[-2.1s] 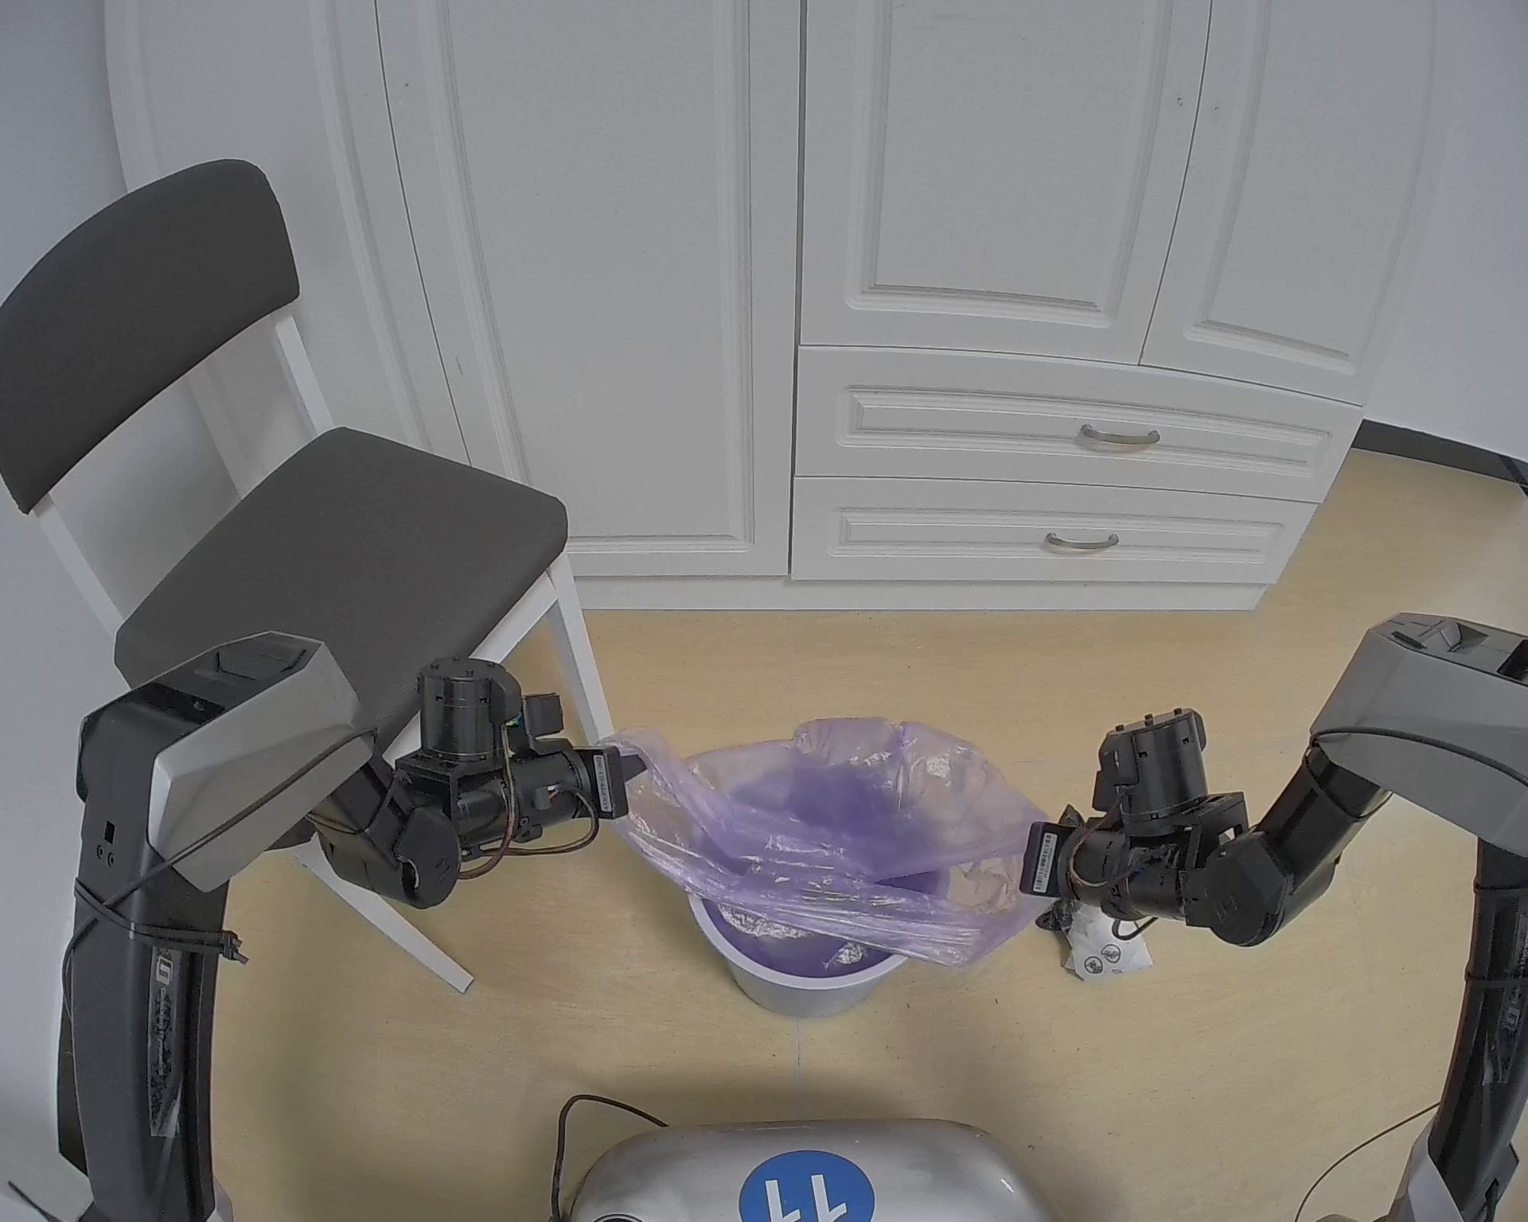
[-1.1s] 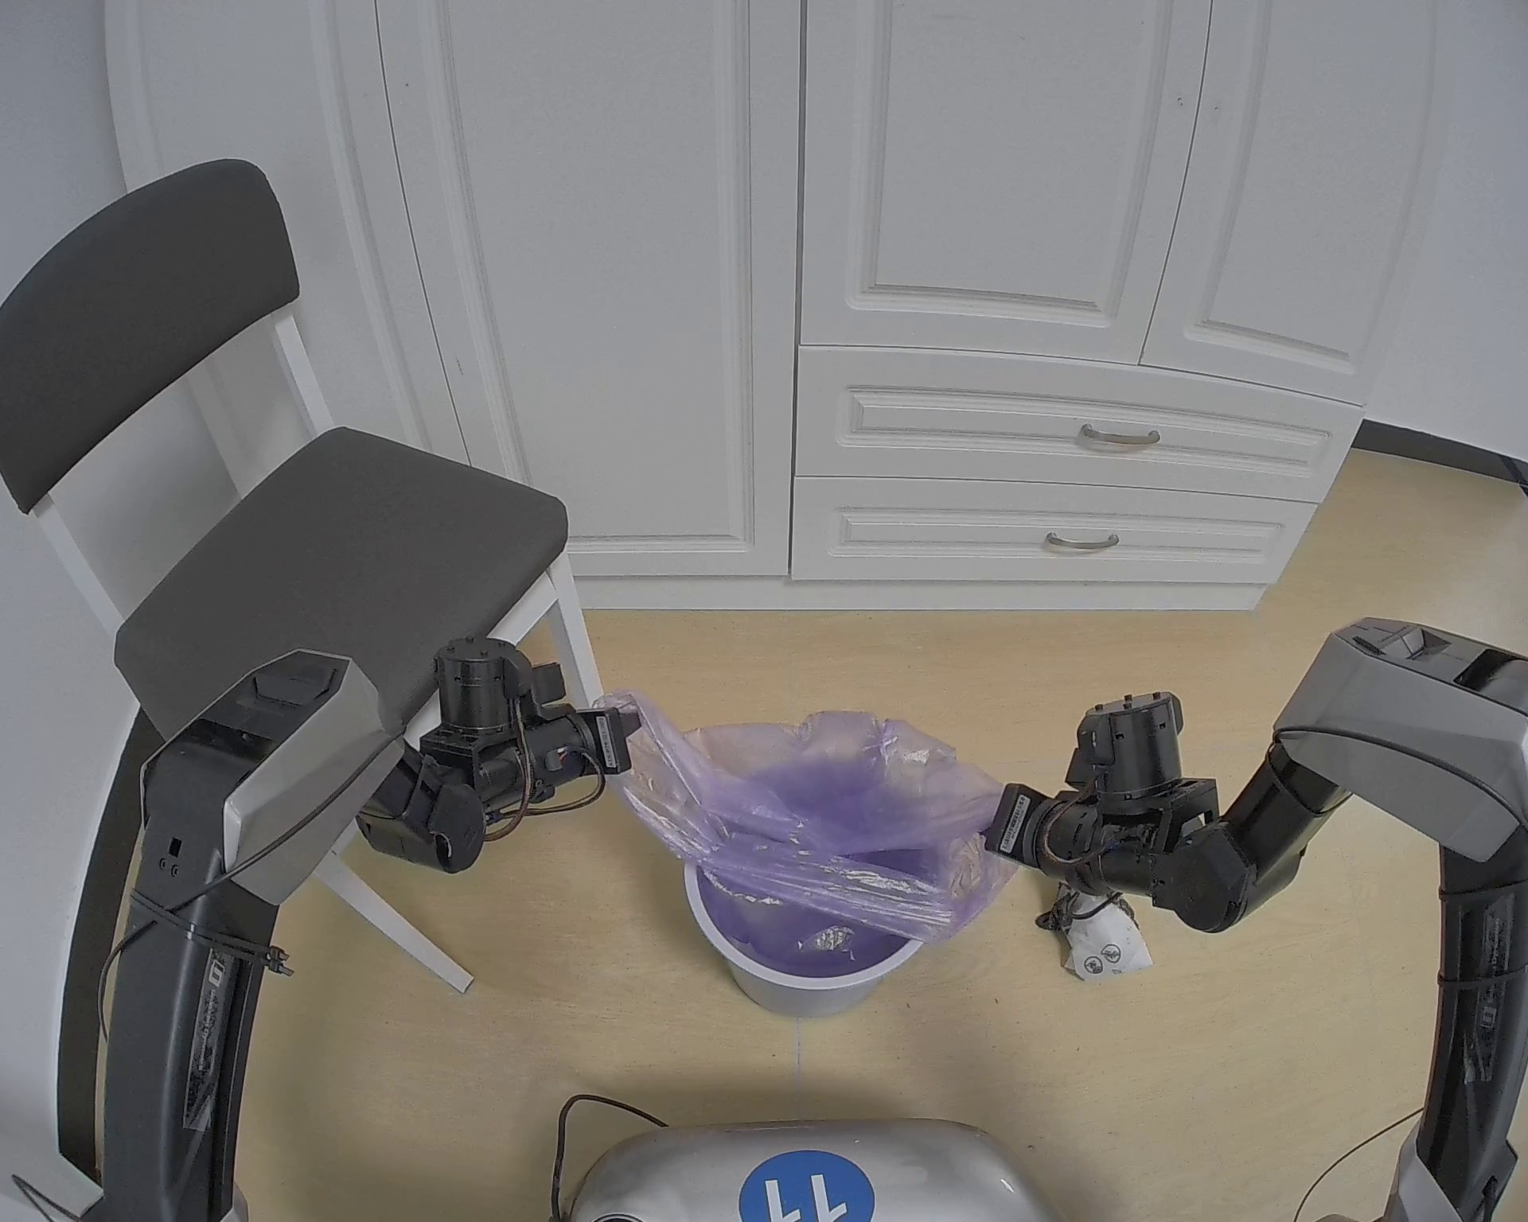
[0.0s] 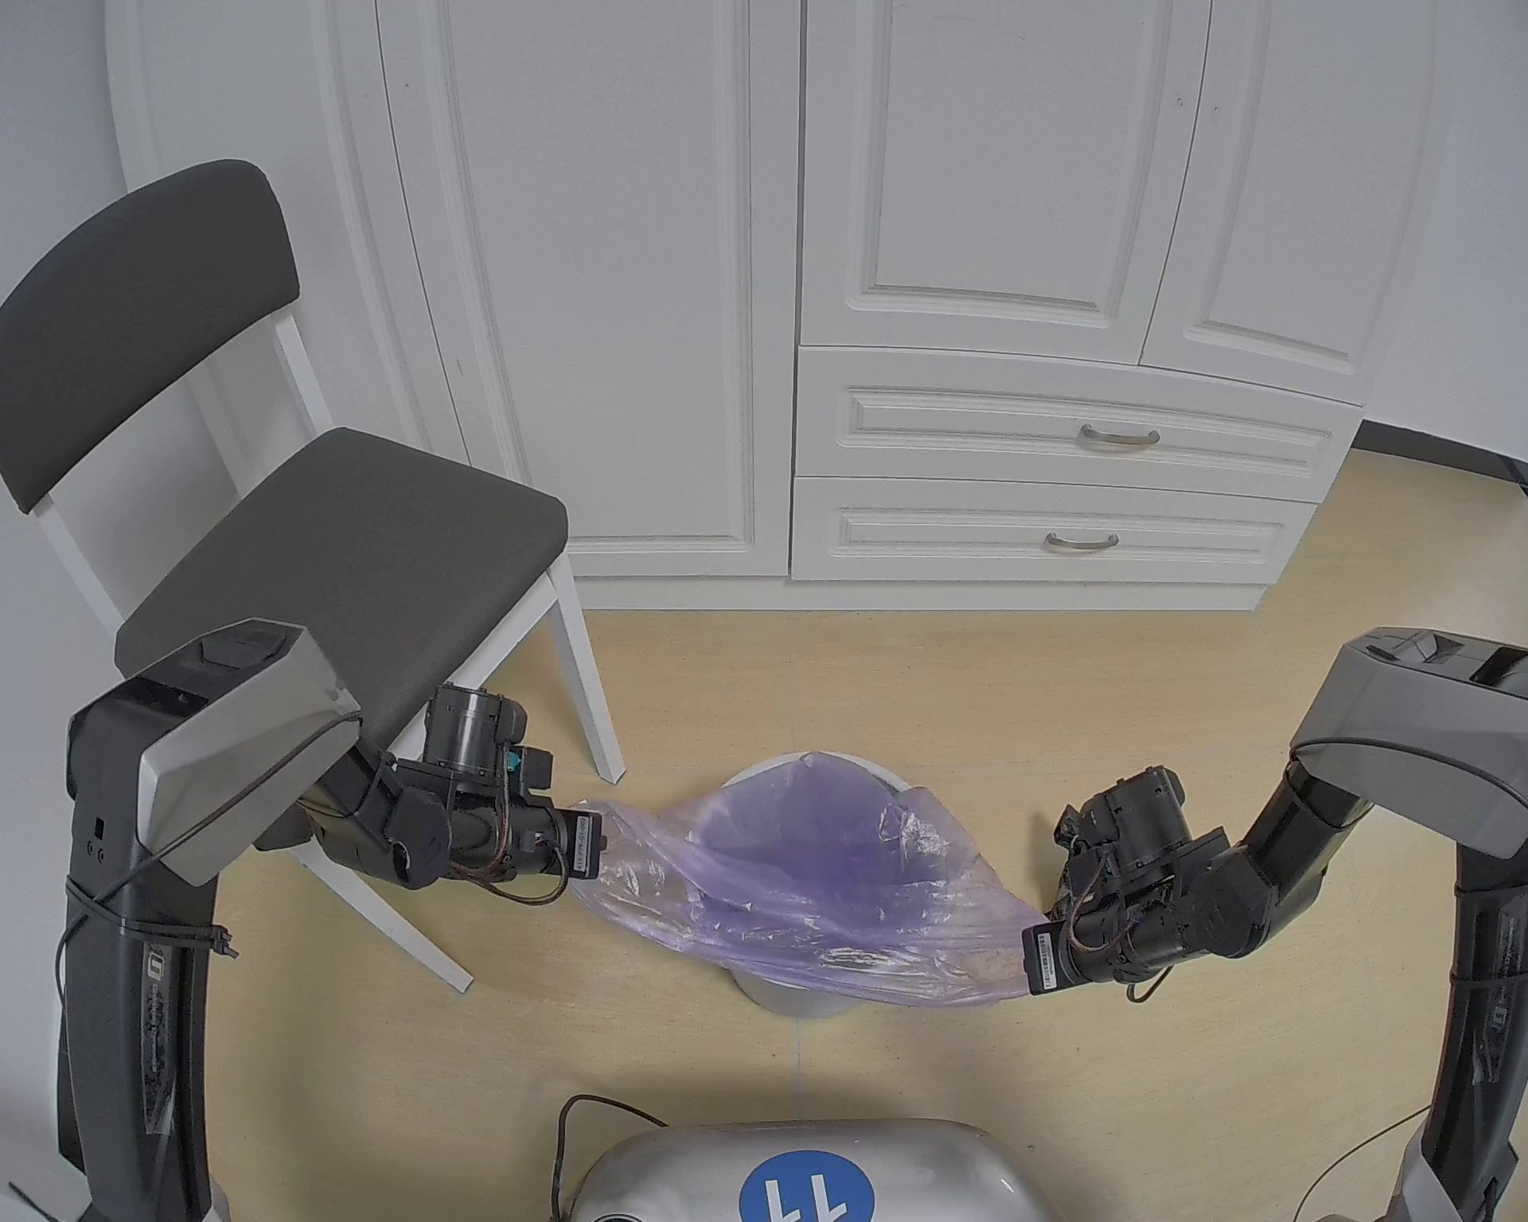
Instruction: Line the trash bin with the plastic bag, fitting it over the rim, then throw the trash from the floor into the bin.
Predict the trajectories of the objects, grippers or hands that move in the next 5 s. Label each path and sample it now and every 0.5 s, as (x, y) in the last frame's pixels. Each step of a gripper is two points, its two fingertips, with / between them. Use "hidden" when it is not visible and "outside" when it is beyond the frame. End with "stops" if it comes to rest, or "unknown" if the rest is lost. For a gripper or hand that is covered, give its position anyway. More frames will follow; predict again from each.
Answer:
robot's left gripper: (599, 841)/(604, 841) (591, 883)/(595, 884) (571, 907)/(576, 908) (602, 835)/(607, 836) (618, 821)/(623, 822) (614, 818)/(619, 819) (612, 818)/(617, 820) (591, 817)/(596, 818) (585, 820)/(590, 821) (578, 832)/(582, 833) (571, 843)/(576, 845)
robot's right gripper: (1030, 967)/(1035, 966) (1025, 991)/(1030, 990) (1056, 1005)/(1061, 1004) (1045, 970)/(1050, 968) (1024, 967)/(1041, 962) (1022, 978)/(1099, 934) (1071, 956)/(1075, 952) (1037, 977)/(1040, 973) (1035, 1009)/(1102, 931) (1065, 874)/(1079, 861) (936, 727)/(941, 726)

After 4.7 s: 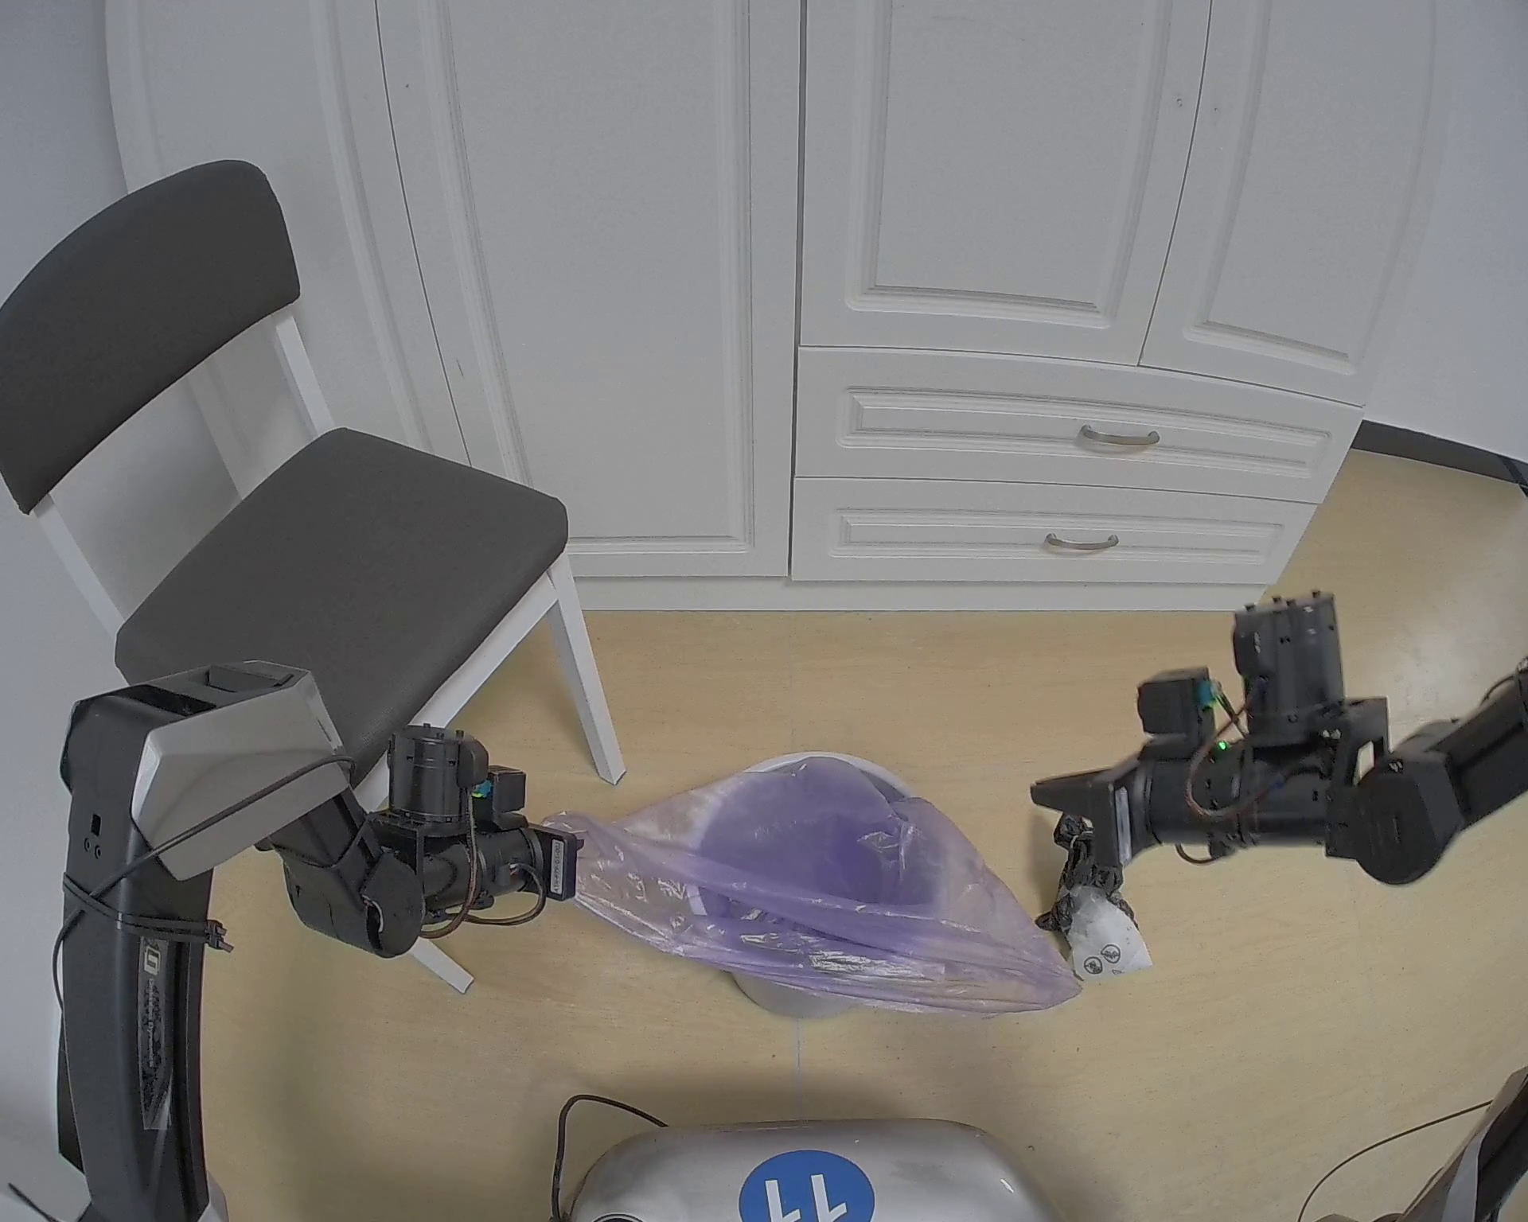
robot's left gripper: (576, 836)/(581, 837) (569, 846)/(574, 848) (561, 843)/(566, 845) (568, 822)/(573, 823) (568, 823)/(573, 824) (565, 831)/(571, 832) (563, 827)/(568, 828) (563, 829)/(568, 831) (566, 811)/(572, 813) (563, 797)/(567, 798) (556, 791)/(562, 792)
robot's right gripper: (1036, 798)/(1040, 795) (872, 767)/(877, 766) (830, 901)/(835, 901) (824, 905)/(829, 904) (826, 841)/(831, 841) (820, 892)/(825, 892) (824, 864)/(847, 858) (849, 892)/(935, 829) (829, 1017)/(894, 905) (813, 983)/(879, 884) (795, 964)/(822, 933)

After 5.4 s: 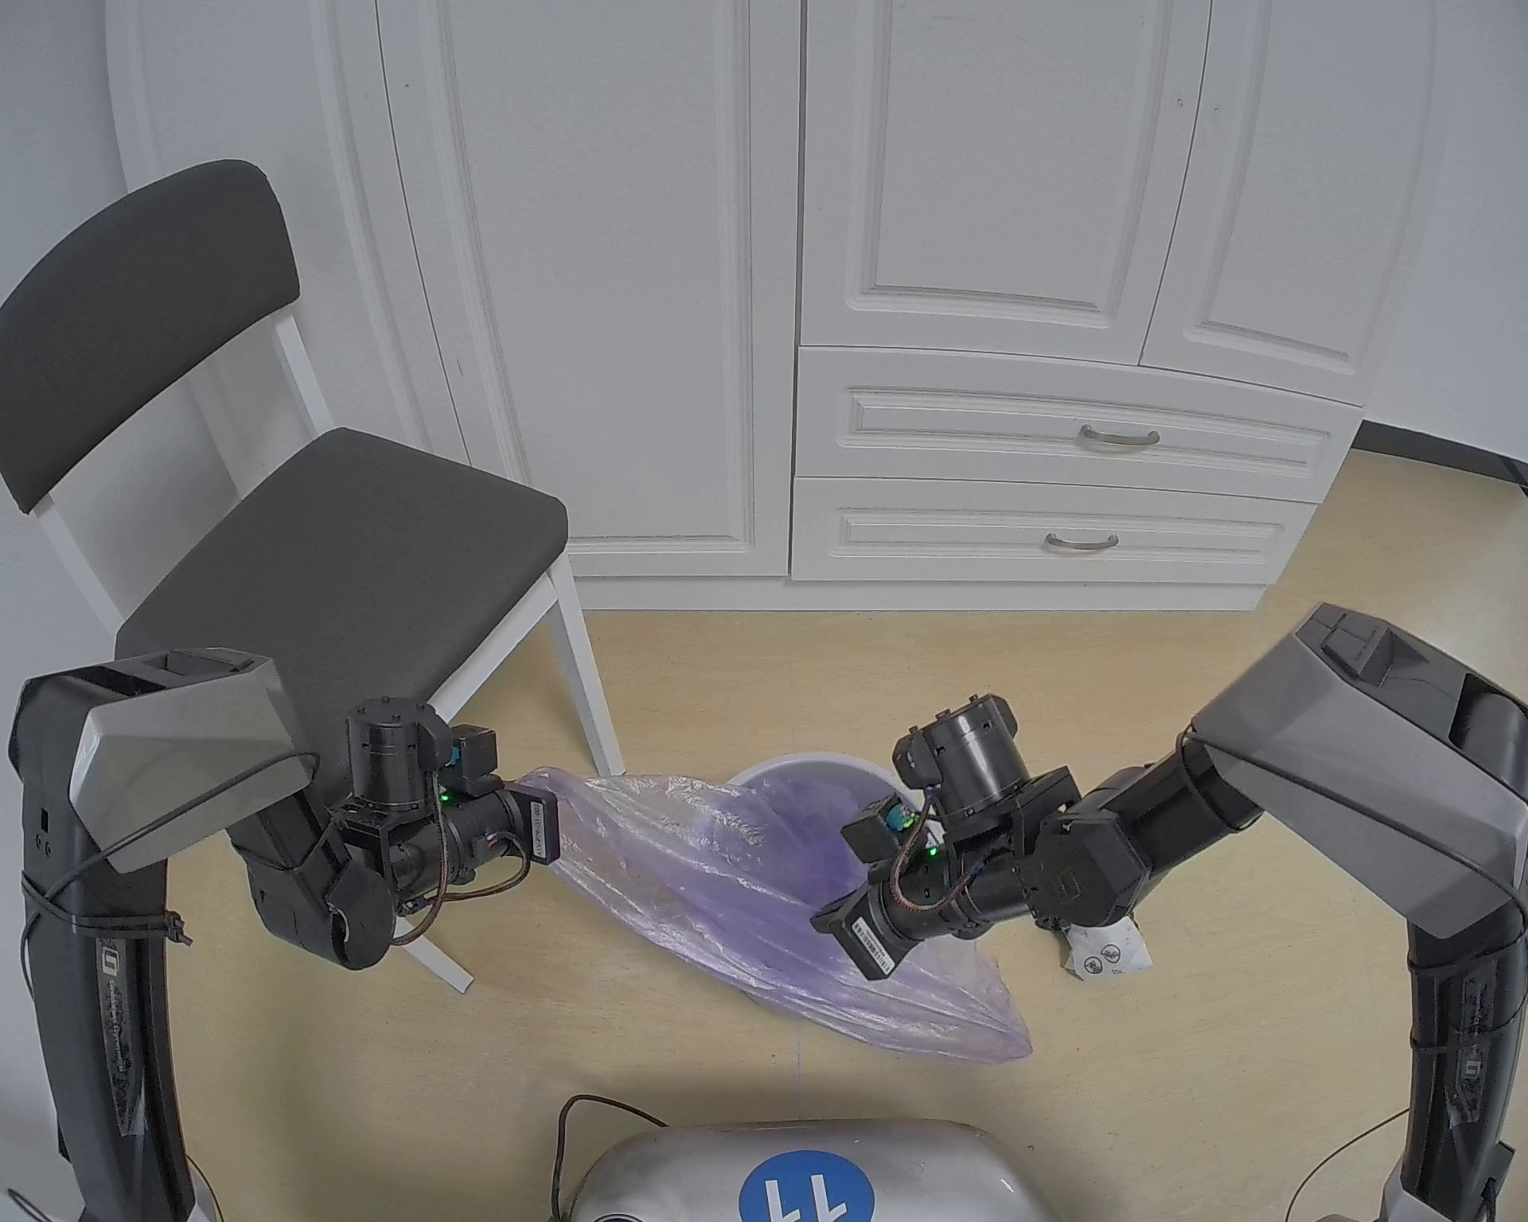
purple plastic bag: (788, 907) (804, 888) (820, 868) (826, 862) (830, 856) (825, 856) (820, 867) (817, 871) (823, 865) (828, 856) (829, 852)
robot's left gripper: (558, 781)/(563, 782) (594, 749)/(600, 750) (615, 769)/(621, 769) (619, 785)/(625, 784) (647, 741)/(653, 741) (599, 758)/(693, 742) (579, 751)/(686, 758) (555, 718)/(652, 757) (565, 715)/(662, 736) (600, 679)/(699, 685) (602, 670)/(701, 672)
robot's right gripper: (819, 923)/(822, 919) (848, 828)/(852, 825) (877, 746)/(882, 744) (888, 736)/(894, 733) (855, 731)/(949, 705) (929, 810)/(1034, 782) (970, 848)/(1067, 814) (969, 878)/(1061, 843) (983, 891)/(1071, 855) (978, 881)/(1063, 838) (991, 828)/(1080, 793)

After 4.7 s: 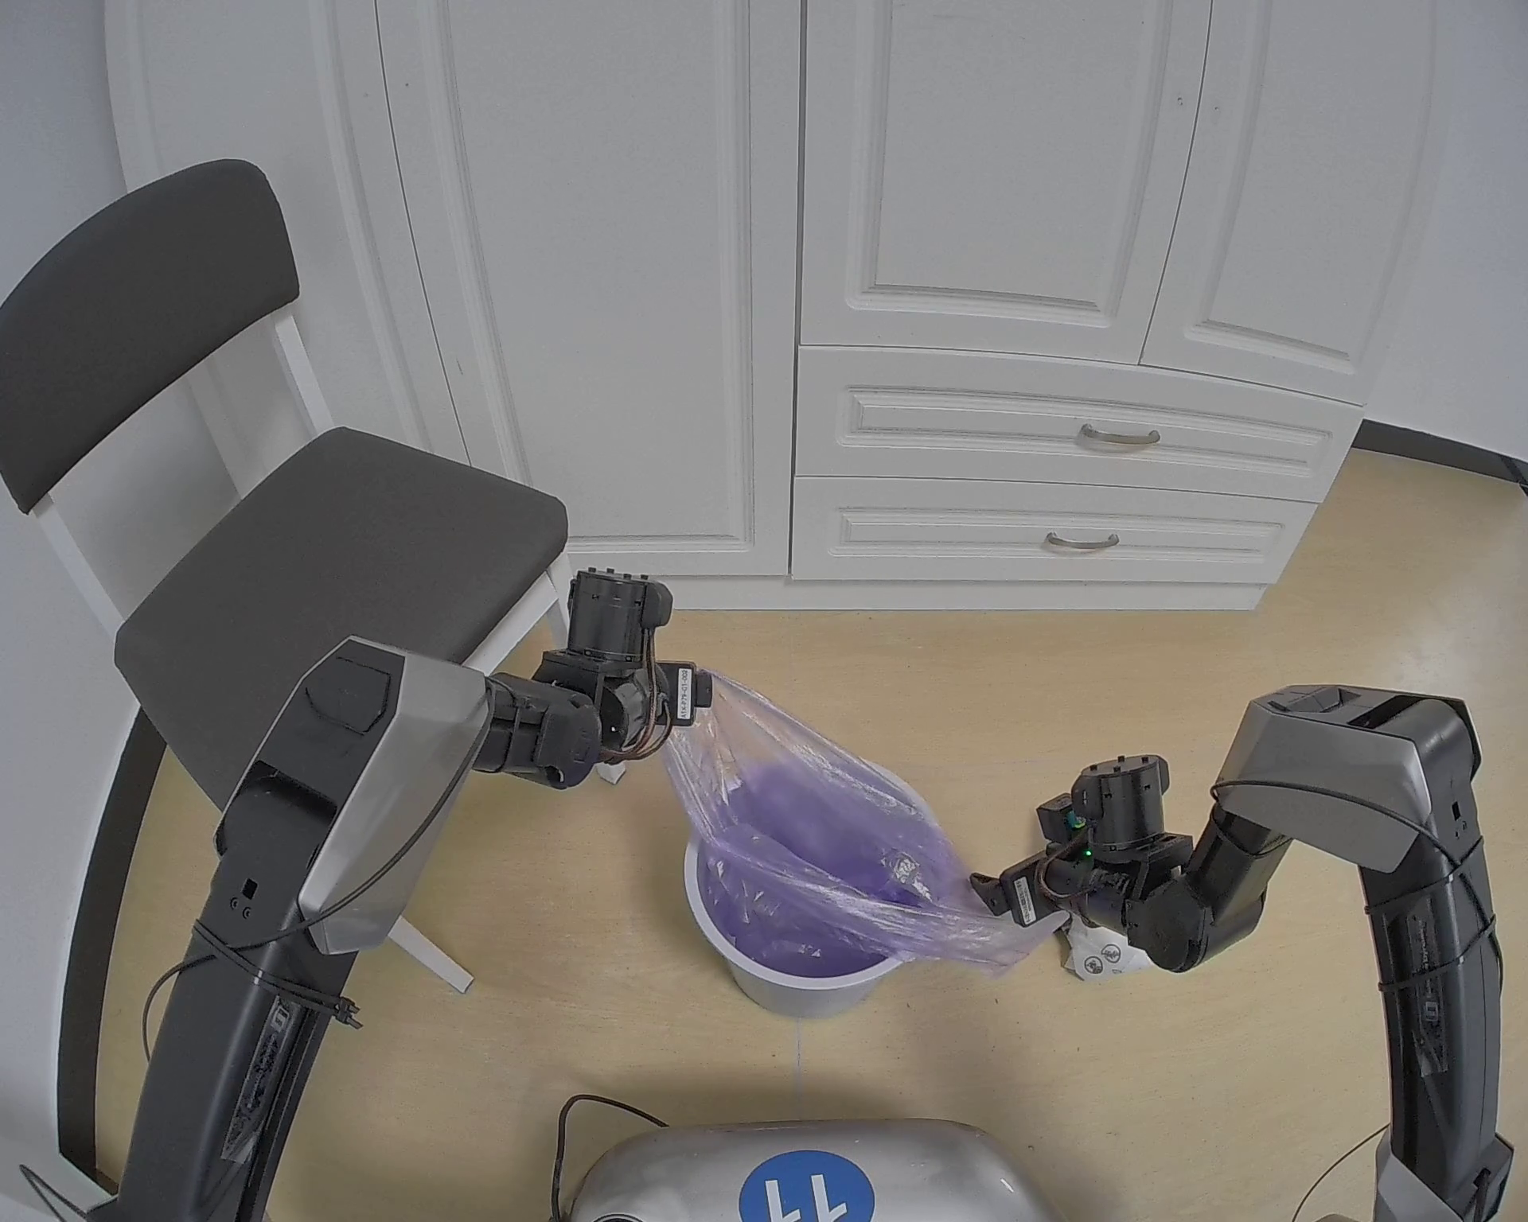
robot's left gripper: (601, 672)/(700, 677) (599, 673)/(697, 675) (596, 682)/(693, 684) (592, 640)/(692, 639) (602, 632)/(700, 630) (609, 642)/(701, 641) (574, 688)/(658, 685) (544, 762)/(633, 762) (530, 776)/(625, 780) (521, 766)/(624, 771) (500, 757)/(608, 773)
robot's right gripper: (979, 879)/(1064, 835) (998, 783)/(1089, 757) (956, 833)/(1046, 813) (906, 888)/(999, 856) (932, 864)/(1025, 838) (946, 815)/(1038, 805) (936, 741)/(1023, 752) (927, 793)/(1023, 784) (864, 870)/(962, 834) (827, 887)/(907, 816) (810, 904)/(871, 843)

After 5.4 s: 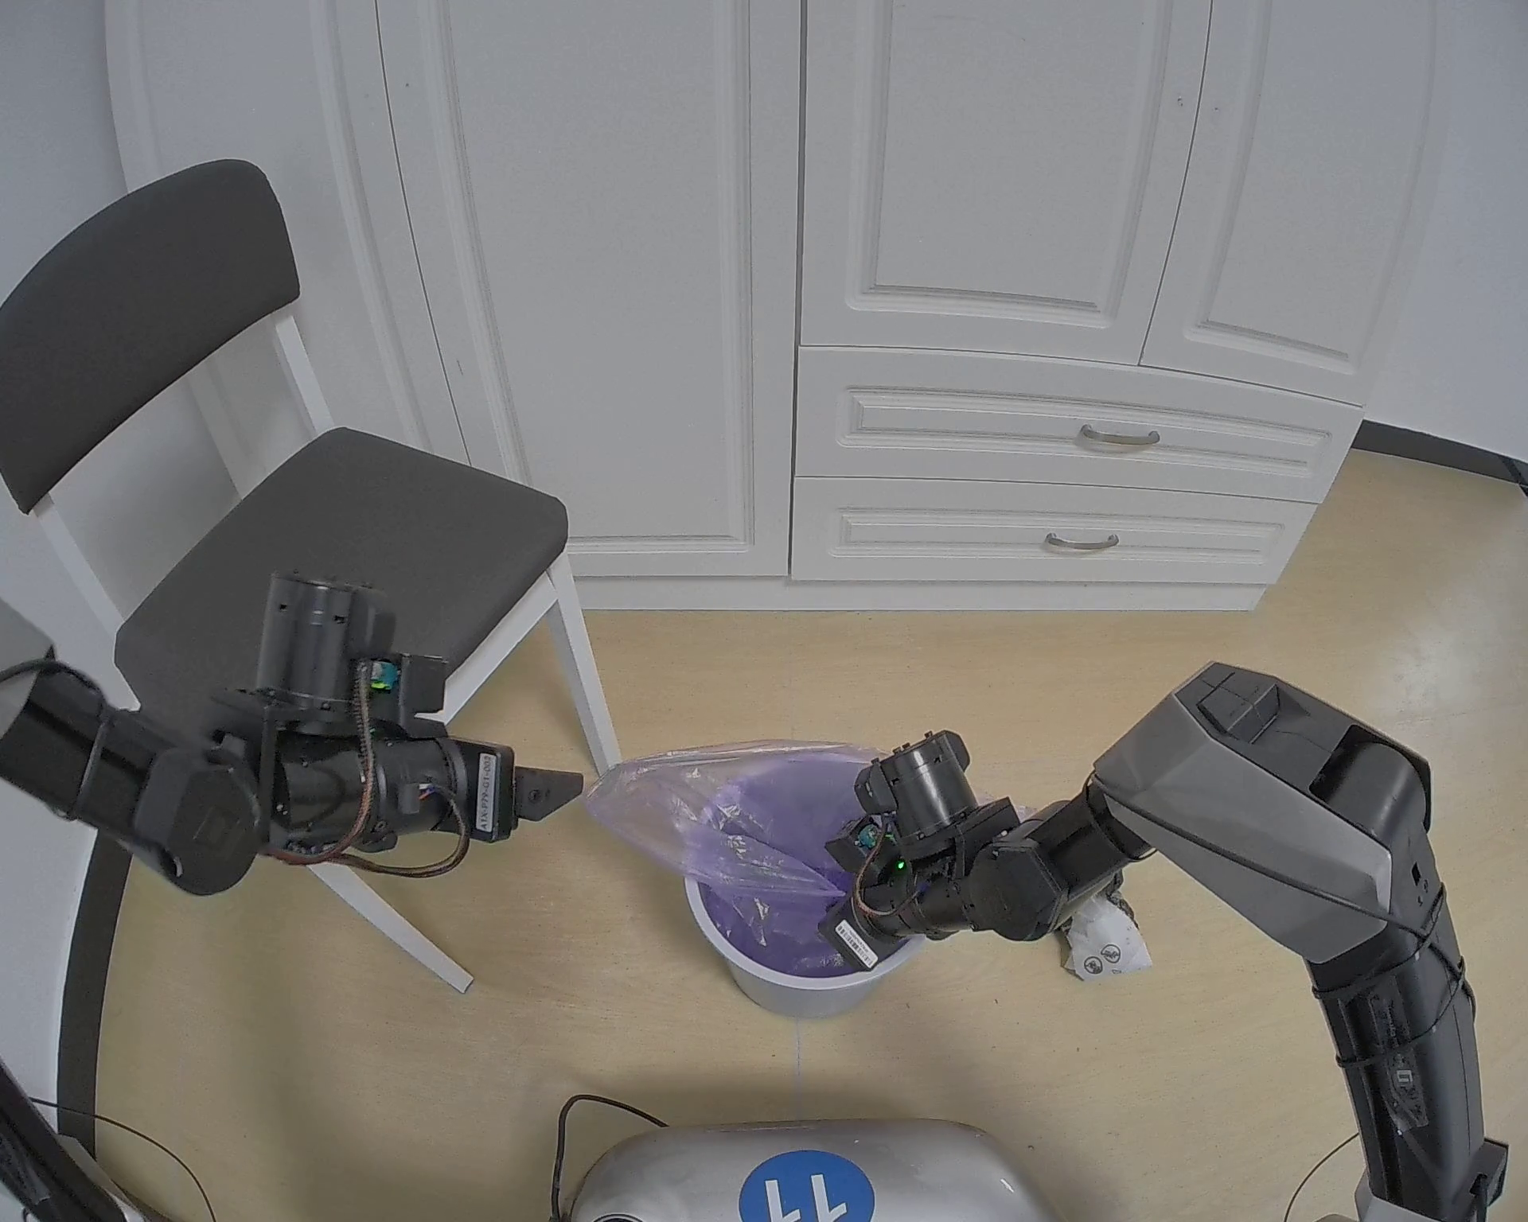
purple plastic bag: (805, 843) (810, 842) (815, 841) (815, 840) (816, 842) (819, 845) (807, 866) (807, 890) (807, 882) (811, 867) (809, 859)
robot's left gripper: (460, 757)/(575, 780) (382, 784)/(495, 815) (364, 782)/(474, 812) (462, 735)/(573, 762) (582, 703)/(700, 731) (627, 765)/(726, 809) (565, 785)/(635, 852) (553, 811)/(614, 881) (558, 806)/(619, 873) (561, 776)/(637, 826) (581, 765)/(660, 815)
robot's right gripper: (834, 909)/(838, 905) (815, 982)/(818, 978) (799, 1038)/(836, 984) (766, 1053)/(846, 945) (832, 915)/(944, 857) (919, 907)/(1017, 859) (906, 965)/(997, 914) (921, 1008)/(1006, 950) (955, 980)/(1041, 927) (1003, 922)/(1090, 872) (966, 889)/(1051, 854)

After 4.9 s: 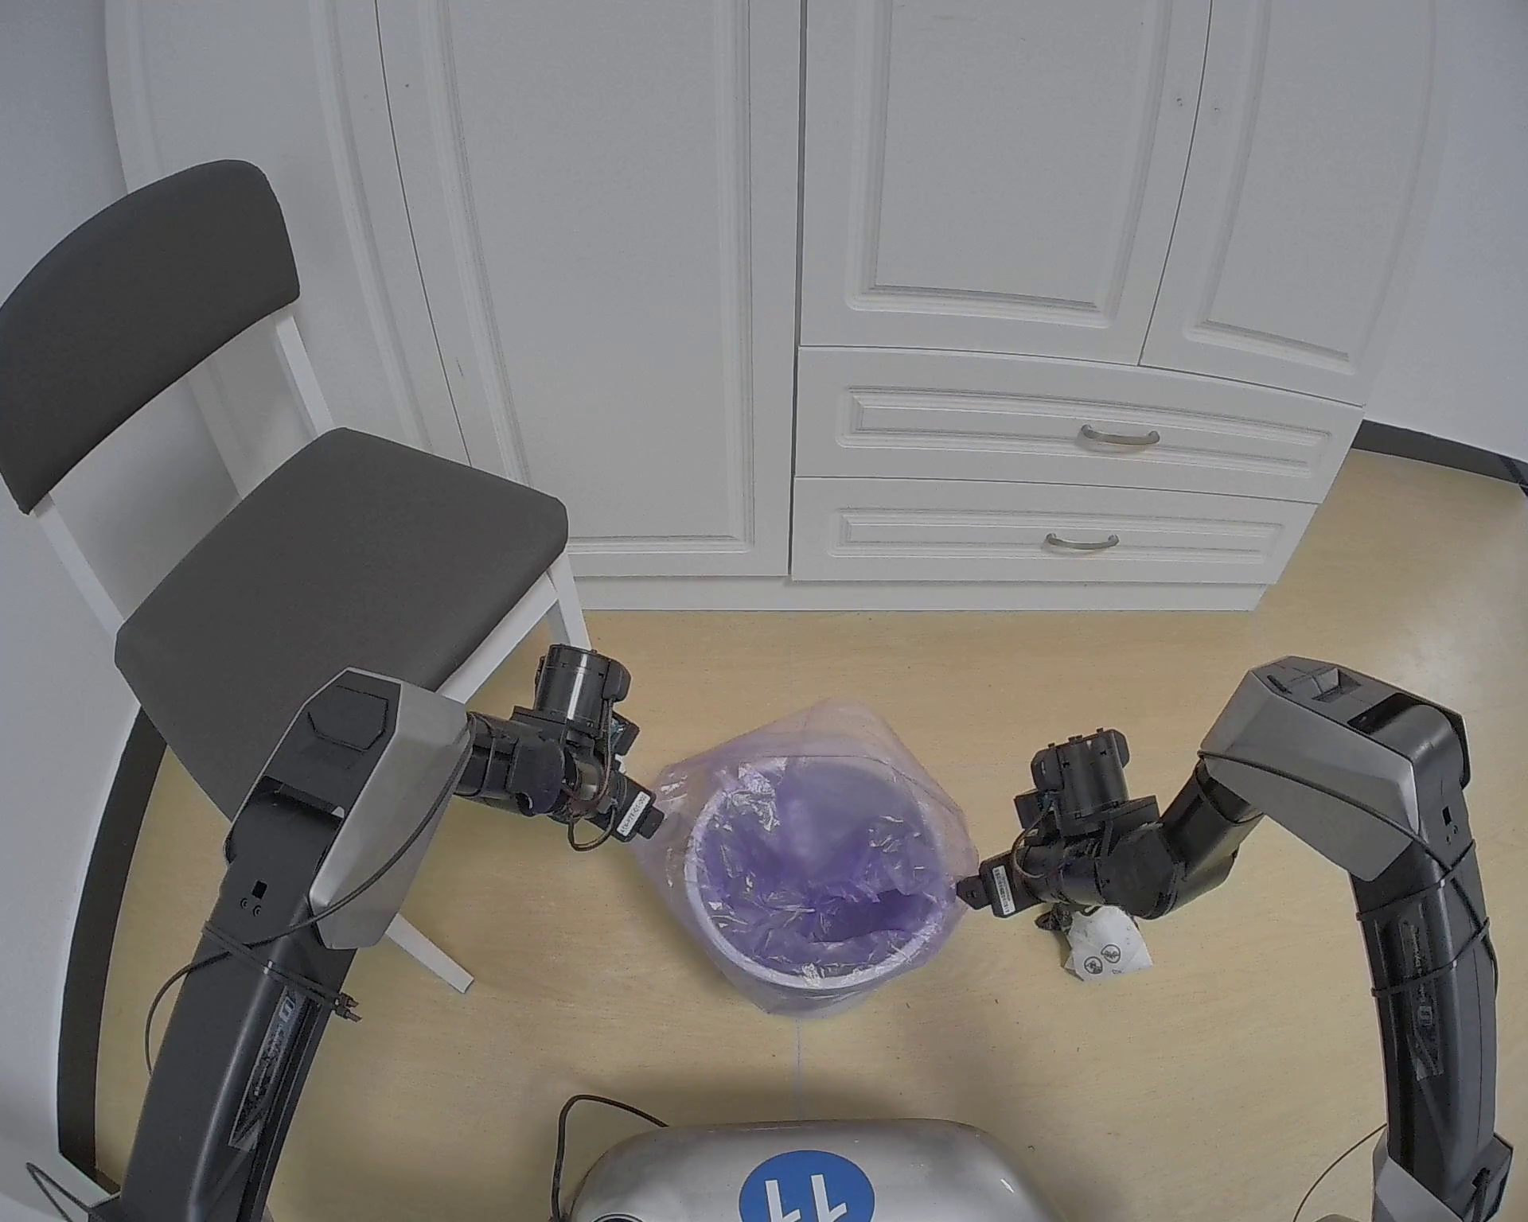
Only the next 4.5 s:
robot's left gripper: (578, 766)/(656, 815) (580, 766)/(659, 816) (578, 759)/(661, 802) (566, 781)/(647, 824) (567, 809)/(641, 856) (562, 771)/(643, 809) (531, 762)/(621, 801) (518, 773)/(617, 818) (514, 768)/(624, 816) (505, 746)/(619, 792)
robot's right gripper: (962, 886)/(1047, 851) (961, 860)/(1044, 826) (965, 874)/(1041, 838) (973, 905)/(1046, 870) (969, 901)/(1044, 871) (975, 878)/(1049, 852) (1042, 799)/(1076, 776) (912, 807)/(917, 804) (823, 868)/(828, 866) (816, 887)/(821, 886)

